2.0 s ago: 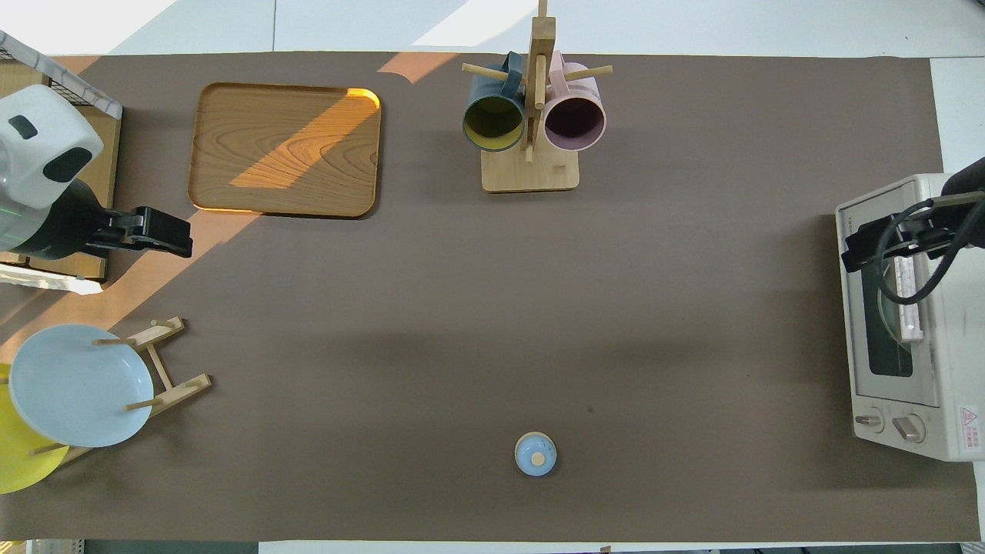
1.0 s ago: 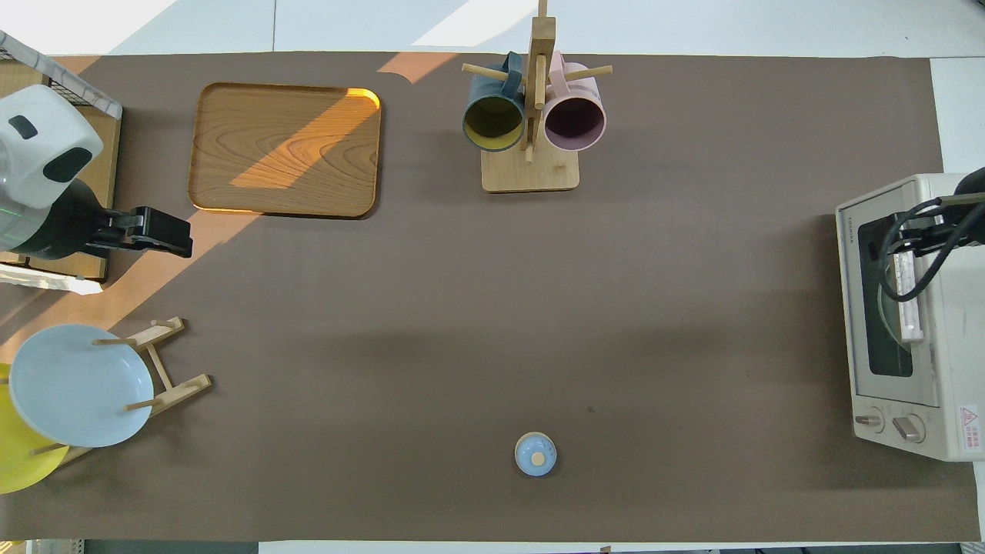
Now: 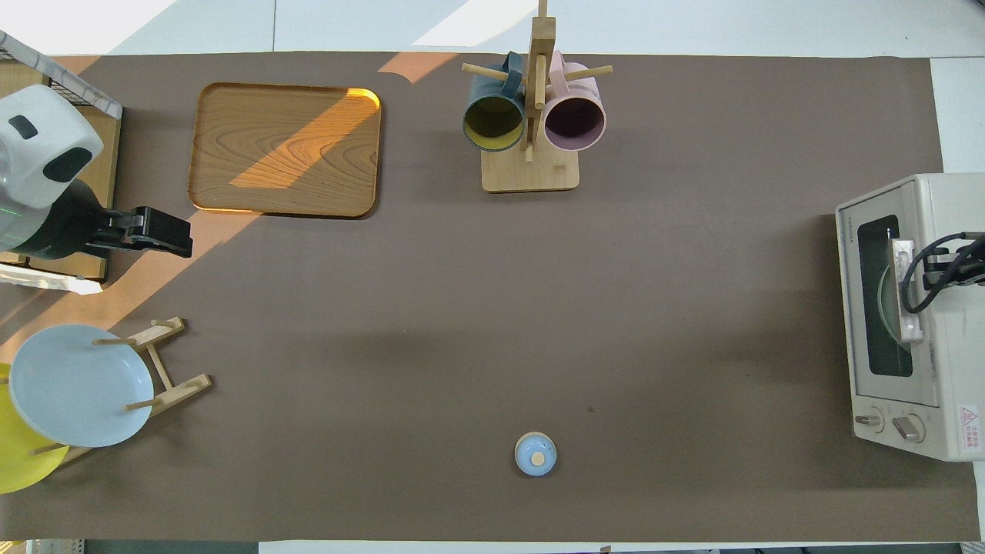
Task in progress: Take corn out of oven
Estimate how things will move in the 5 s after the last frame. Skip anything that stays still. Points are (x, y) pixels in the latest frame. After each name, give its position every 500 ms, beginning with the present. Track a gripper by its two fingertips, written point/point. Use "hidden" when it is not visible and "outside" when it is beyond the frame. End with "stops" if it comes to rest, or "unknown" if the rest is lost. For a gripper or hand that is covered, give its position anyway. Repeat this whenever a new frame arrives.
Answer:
oven door with glass window: (883, 295) (883, 295) (850, 297) (810, 300) (799, 302) stops
pale green plate: (930, 302) (930, 302) hidden hidden hidden hidden (857, 303) hidden hidden (525, 311) (525, 311)
robot's right gripper: (932, 281)/(932, 281) (915, 283)/(915, 283) (846, 284)/(846, 284) (759, 287)/(758, 287) (740, 288)/(740, 288) (804, 276)/(778, 275) (818, 296)/(791, 296) (723, 284)/(721, 284) (533, 286)/(532, 286) (478, 300)/(476, 299) (491, 268)/(468, 260)

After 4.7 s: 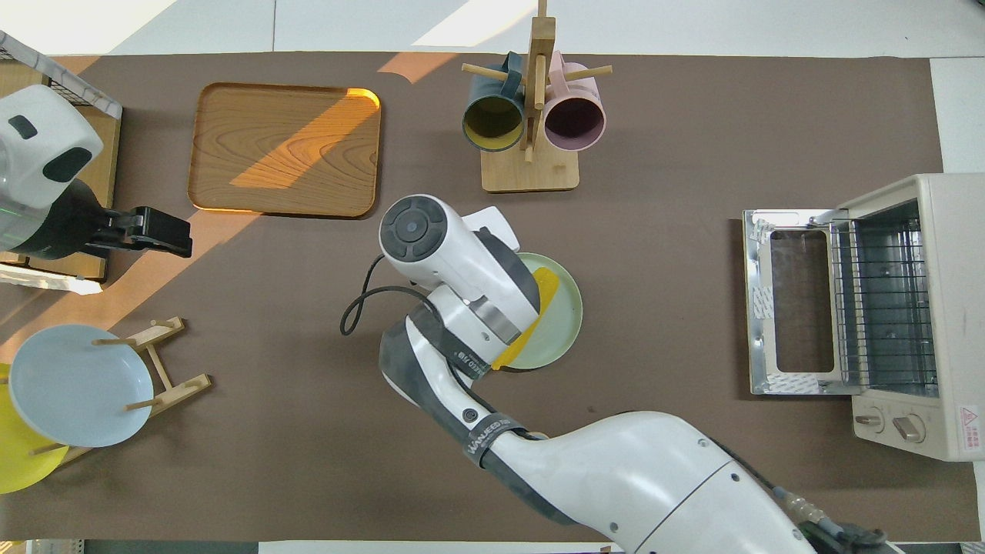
oven door with glass window: (799, 302) (799, 302) (799, 302) (799, 302) (800, 302) (820, 300) (869, 295) (883, 295) stops
yellow corn cob: (525, 317) (531, 318) (537, 319) (537, 319) (537, 319) (537, 319) hidden hidden (461, 280) (310, 179) (284, 144)
robot's left gripper: (182, 244)/(103, 246) (184, 243)/(105, 245) (261, 249)/(185, 241) (397, 280)/(332, 262) (529, 313)/(475, 288) (560, 319)/(511, 294) (561, 329)/(514, 303) (547, 322)/(518, 307) (470, 266)/(437, 256) (328, 171)/(295, 173) (299, 131)/(270, 136)
robot's right gripper: (483, 289)/(469, 286) (505, 266)/(482, 260) (644, 261)/(644, 261) (710, 287)/(710, 287) (739, 288)/(739, 288) (766, 285)/(765, 285) (911, 282)/(906, 283) (949, 273)/(895, 283) (933, 254)/(853, 270) stops

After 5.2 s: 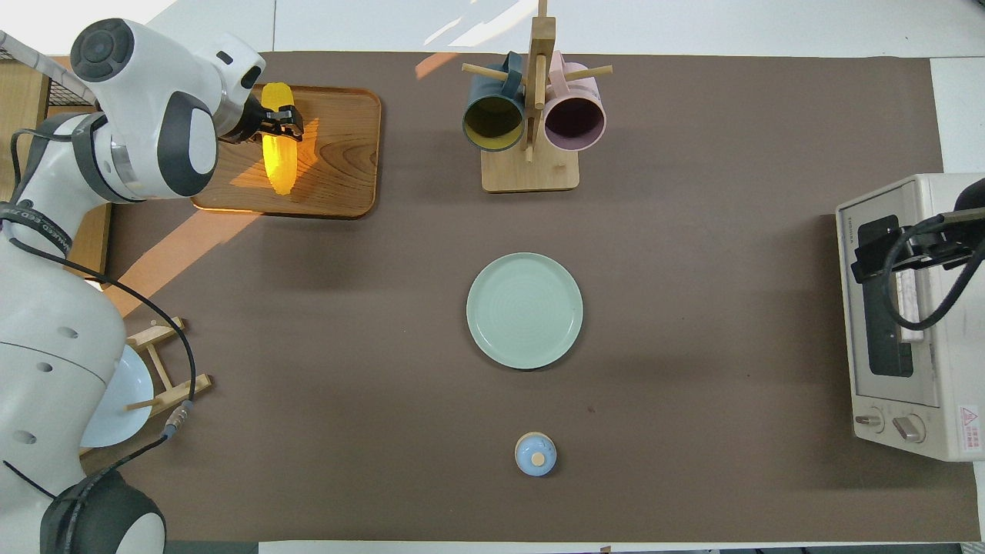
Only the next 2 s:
robot's left gripper: (295, 132)/(266, 137) (289, 129)/(241, 135) (234, 113)/(174, 120) (152, 182)/(72, 187) (157, 258)/(77, 265)

